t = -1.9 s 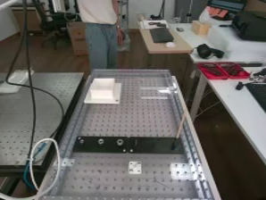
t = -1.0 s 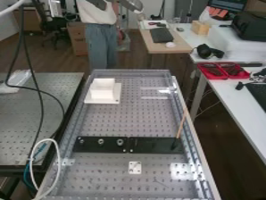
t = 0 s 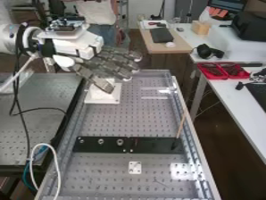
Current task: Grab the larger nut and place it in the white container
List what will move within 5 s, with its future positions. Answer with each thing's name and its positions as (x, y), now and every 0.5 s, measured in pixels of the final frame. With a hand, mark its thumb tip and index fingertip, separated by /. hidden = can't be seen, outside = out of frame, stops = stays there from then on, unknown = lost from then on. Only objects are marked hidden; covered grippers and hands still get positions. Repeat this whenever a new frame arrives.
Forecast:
five-fingered robot hand: (111, 67)/(140, 57) (100, 99)/(126, 97) (91, 123)/(112, 127) (94, 132)/(108, 134) (97, 134)/(108, 131) (97, 135)/(108, 131) (96, 138)/(107, 134) (95, 140)/(106, 136) (97, 140)/(107, 136) (98, 141)/(108, 137) (97, 142)/(109, 138)
human hand in black glove on the left: outside (96, 11)/(105, 10) (96, 21)/(104, 20) (98, 27)/(106, 26) (99, 29)/(107, 28) (99, 30)/(107, 29) (98, 32)/(106, 30) stops

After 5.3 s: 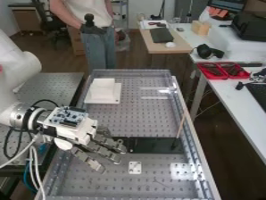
five-fingered robot hand: (97, 142)/(109, 139) (97, 142)/(107, 139) (98, 142)/(106, 140) (98, 142)/(105, 141) (98, 142)/(105, 141) (98, 142)/(105, 141) (102, 127)/(109, 125) (106, 97)/(113, 95) (110, 74)/(117, 72) (109, 70)/(115, 68) (106, 77)/(112, 75)
human hand in black glove on the left: (98, 34)/(105, 32) (98, 34)/(106, 33) (99, 35)/(106, 33) (99, 35)/(107, 34) (99, 35)/(107, 34) (99, 35)/(107, 33) (101, 25)/(108, 23) (102, 17)/(108, 13) (101, 14)/(108, 10) (99, 16)/(106, 13) (98, 19)/(106, 16)

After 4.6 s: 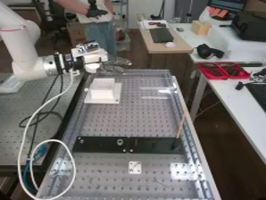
five-fingered robot hand: (108, 70)/(114, 68) (105, 79)/(112, 77) (104, 83)/(113, 80) (104, 80)/(118, 75) (107, 68)/(122, 62) (109, 56)/(126, 48) (112, 47)/(130, 36) (112, 47)/(132, 35) (113, 47)/(134, 34) (114, 47)/(136, 34) (115, 49)/(137, 37)
bare human hand on the right: (116, 37)/(117, 41) (117, 37)/(118, 41) (118, 37)/(119, 41) (121, 37)/(122, 40) (132, 36)/(136, 39) (144, 36)/(149, 37) (153, 36)/(160, 36) outside outside outside outside

